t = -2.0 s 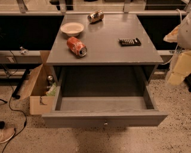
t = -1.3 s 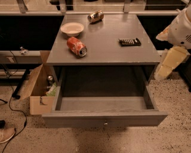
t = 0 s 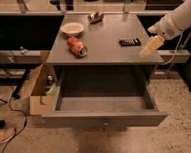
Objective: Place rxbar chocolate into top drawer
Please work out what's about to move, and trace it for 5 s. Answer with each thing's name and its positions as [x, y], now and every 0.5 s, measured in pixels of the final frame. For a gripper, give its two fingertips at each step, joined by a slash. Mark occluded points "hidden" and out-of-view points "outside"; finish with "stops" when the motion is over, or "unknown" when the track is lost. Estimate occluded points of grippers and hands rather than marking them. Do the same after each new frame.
robot gripper: [141, 56]/[148, 30] [139, 53]/[147, 27] [135, 50]/[144, 25] [132, 51]/[141, 27] [129, 50]/[139, 28] [127, 49]/[137, 28] [124, 48]/[135, 27] [121, 49]/[133, 29] [120, 51]/[130, 32] [118, 52]/[128, 35] [122, 49]/[127, 39]

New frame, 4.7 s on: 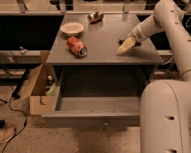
robot gripper: [118, 53]/[128, 36] [124, 48]/[127, 41] [129, 43]/[130, 41] [133, 39]/[133, 37] [135, 37]/[135, 35] [134, 39]/[133, 37] [131, 45]/[137, 34] [127, 50]/[141, 33] [126, 53]/[139, 37] [123, 53]/[135, 38] [123, 51]/[131, 41]

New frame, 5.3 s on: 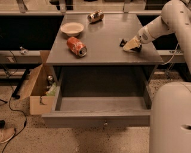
black chocolate rxbar: [131, 46] [131, 43] [131, 38] [131, 44] [132, 50] [133, 55] [135, 65] [132, 77] [124, 88] [116, 90] [110, 91]
robot gripper: [124, 49]/[127, 43] [126, 45]/[128, 42] [127, 40]/[129, 35] [127, 46]/[129, 39] [127, 51]/[129, 44] [129, 56]/[131, 49] [130, 68]/[133, 60] [127, 79]/[130, 72] [119, 89]/[122, 82] [111, 91]/[115, 85] [105, 92]/[109, 86]

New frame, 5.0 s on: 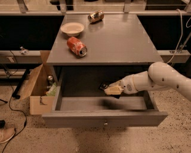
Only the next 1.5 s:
black chocolate rxbar: [110, 91] [107, 94] [105, 101] [105, 101]
robot gripper: [105, 92]/[109, 86] [102, 94]/[108, 86] [101, 98]/[112, 85] [115, 98]/[129, 84]

